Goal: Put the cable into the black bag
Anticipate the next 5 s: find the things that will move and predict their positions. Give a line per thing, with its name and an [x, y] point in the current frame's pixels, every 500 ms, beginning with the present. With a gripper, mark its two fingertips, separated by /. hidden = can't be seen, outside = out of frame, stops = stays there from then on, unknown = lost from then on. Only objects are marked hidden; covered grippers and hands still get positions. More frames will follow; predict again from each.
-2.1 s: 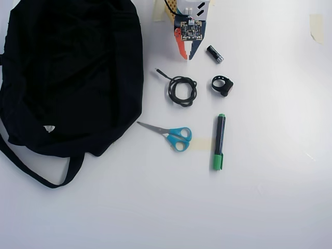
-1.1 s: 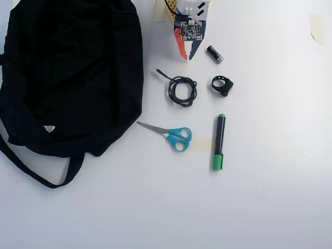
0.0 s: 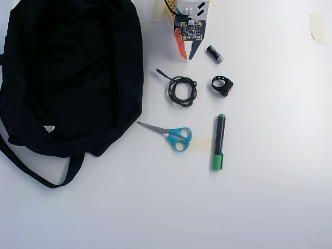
gripper: [192, 58]/[192, 58] [193, 67]/[193, 67] [211, 84]/[211, 84] [209, 111]/[209, 111] [205, 131]/[204, 131] [200, 131]/[199, 131] [204, 130]/[204, 130] [211, 130]/[211, 130] [204, 112]/[204, 112] [201, 95]/[201, 95] [199, 82]/[199, 82]

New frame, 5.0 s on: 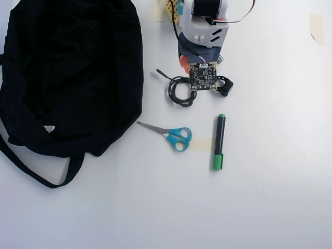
gripper: [199, 82]/[199, 82] [198, 74]/[198, 74] [194, 74]/[192, 76] [184, 75]/[174, 86] [184, 86]/[175, 97] [187, 90]/[178, 101] [188, 95]/[179, 106] [188, 98]/[179, 108] [188, 97]/[179, 107] [188, 96]/[179, 106] [187, 95]/[182, 101]

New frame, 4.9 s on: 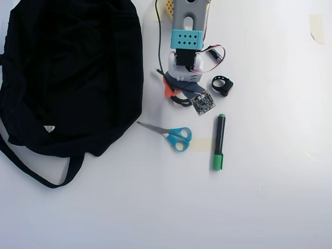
coiled black cable: [181, 90] [187, 85] [187, 85] [188, 83] [189, 82] [191, 82] [194, 79] [193, 74] [186, 72] [174, 74] [141, 69]
gripper: [187, 95]/[180, 103] [186, 95]/[183, 98] [186, 95]/[183, 98] [186, 95]/[185, 96] [186, 96]/[185, 97] [188, 97]/[187, 98] [189, 93]/[188, 94] [188, 88]/[187, 89] [184, 82]/[183, 83] [167, 81]/[165, 81] [134, 77]/[133, 77]

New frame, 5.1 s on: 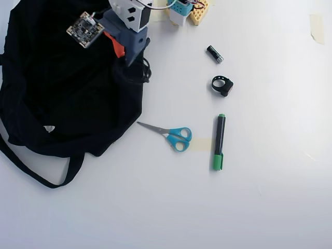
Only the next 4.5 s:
coiled black cable: [133, 67] [76, 50] [74, 42] [75, 50] stops
gripper: [126, 75]/[124, 74] [73, 55]/[71, 54] [69, 45]/[68, 44] [76, 48]/[64, 39] [174, 86]/[174, 86] [214, 67]/[214, 67] [209, 56]/[209, 56] [201, 62]/[201, 62] [199, 57]/[199, 57] [199, 57]/[199, 57]

